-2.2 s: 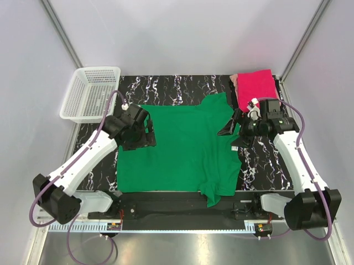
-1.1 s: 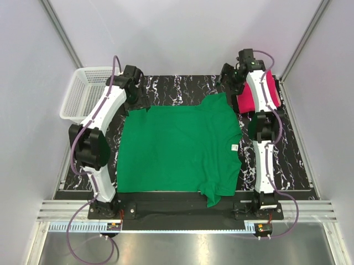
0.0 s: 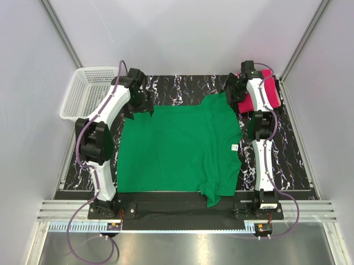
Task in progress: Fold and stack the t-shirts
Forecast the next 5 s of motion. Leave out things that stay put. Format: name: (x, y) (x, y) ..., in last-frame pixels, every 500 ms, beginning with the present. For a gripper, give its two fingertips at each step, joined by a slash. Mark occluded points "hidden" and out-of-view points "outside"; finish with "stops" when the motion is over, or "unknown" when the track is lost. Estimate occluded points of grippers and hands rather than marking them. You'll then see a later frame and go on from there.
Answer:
robot's left gripper: (134, 118)/(150, 115) (131, 115)/(147, 110) (130, 104)/(142, 96) (132, 105)/(144, 97) (127, 105)/(138, 97) (129, 108)/(140, 101) (129, 110)/(139, 104) (129, 110)/(138, 105) (129, 109)/(134, 106) stops

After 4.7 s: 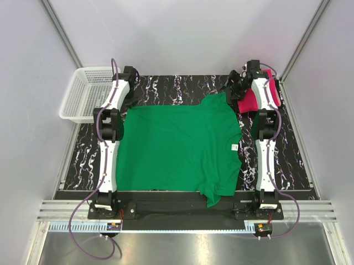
green t-shirt: (181, 147) (181, 147) (181, 147) (181, 147) (181, 147) (180, 144) (180, 142) stops
robot's left gripper: (130, 108)/(132, 107) (130, 108)/(132, 107) (130, 108)/(131, 107) (130, 107)/(131, 107) (131, 107)/(132, 107) (130, 101)/(130, 101) (128, 101)/(128, 100) (126, 97)/(127, 97) (125, 97)/(126, 97) (126, 97)/(126, 97) (126, 100)/(127, 100)
robot's right gripper: (219, 90)/(229, 99) (215, 94)/(224, 101) (215, 95)/(222, 100) (219, 99)/(219, 99) (220, 98)/(220, 98) (222, 90)/(222, 90) (224, 86)/(224, 86) (226, 81)/(226, 81) (226, 80)/(226, 80) (226, 80)/(226, 80) (226, 84)/(226, 84)

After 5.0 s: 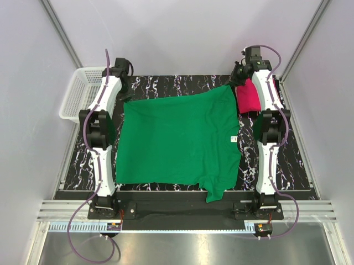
green t-shirt: (181, 140) (181, 138) (182, 136) (182, 136) (183, 139) (182, 146) (182, 148) stops
robot's left gripper: (126, 101)/(126, 101) (123, 97)/(124, 96) (123, 93)/(124, 93) (127, 98)/(127, 98) (124, 101)/(124, 101) (124, 110)/(124, 110) (122, 114)/(122, 114) (126, 118)/(127, 118) (128, 125)/(129, 124) (127, 128)/(127, 127) (125, 118)/(126, 117)
robot's right gripper: (226, 85)/(226, 85) (229, 78)/(229, 78) (229, 73)/(229, 73) (228, 85)/(228, 85) (228, 86)/(228, 86) (228, 101)/(228, 101) (230, 108)/(230, 108) (227, 113)/(227, 113) (226, 122)/(226, 122) (227, 129)/(227, 129) (226, 118)/(226, 118)

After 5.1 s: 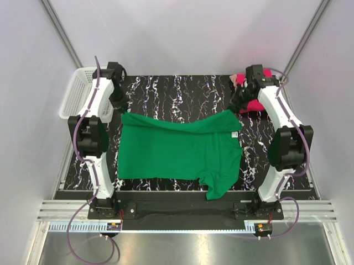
green t-shirt: (182, 150) (182, 142) (182, 141) (182, 142) (182, 143) (182, 148) (181, 150) stops
robot's left gripper: (124, 112)/(125, 112) (126, 104)/(127, 104) (128, 91)/(128, 91) (129, 99)/(129, 99) (125, 105)/(126, 105) (125, 114)/(126, 114) (127, 126)/(127, 126) (125, 133)/(125, 133) (124, 138)/(125, 138) (124, 137)/(125, 137) (121, 134)/(127, 133)
robot's right gripper: (227, 110)/(227, 110) (228, 94)/(228, 94) (227, 79)/(227, 79) (225, 86)/(225, 86) (227, 98)/(227, 98) (226, 112)/(226, 112) (225, 125)/(225, 125) (226, 135)/(226, 135) (225, 141)/(225, 141) (222, 141)/(222, 141) (222, 138)/(222, 138)

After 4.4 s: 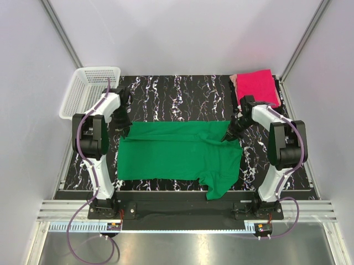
robot's left gripper: (124, 137)/(125, 137) (121, 135)/(127, 133) (120, 129)/(126, 127) (121, 125)/(127, 123) (124, 124)/(129, 122) (123, 127)/(129, 125) (123, 127)/(129, 125) (123, 127)/(129, 125) (123, 127)/(129, 125) stops
robot's right gripper: (222, 142)/(222, 142) (222, 138)/(222, 138) (227, 134)/(227, 134) (228, 134)/(229, 135) (226, 124)/(229, 126) (232, 131)/(235, 133) (231, 134)/(235, 136) (231, 136)/(234, 138) (231, 140)/(231, 140) (230, 145)/(230, 145) (227, 152)/(229, 153)

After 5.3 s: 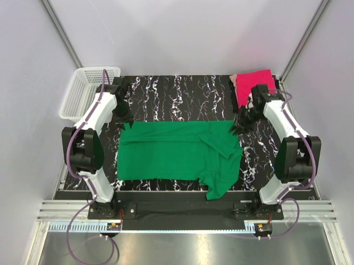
robot's right gripper: (230, 133)/(233, 135) (226, 134)/(228, 136) (219, 133)/(222, 135) (216, 134)/(219, 137) (216, 136)/(216, 136) (215, 135)/(215, 135) (216, 132)/(216, 132) (215, 131)/(216, 132) (215, 133)/(217, 134) stops

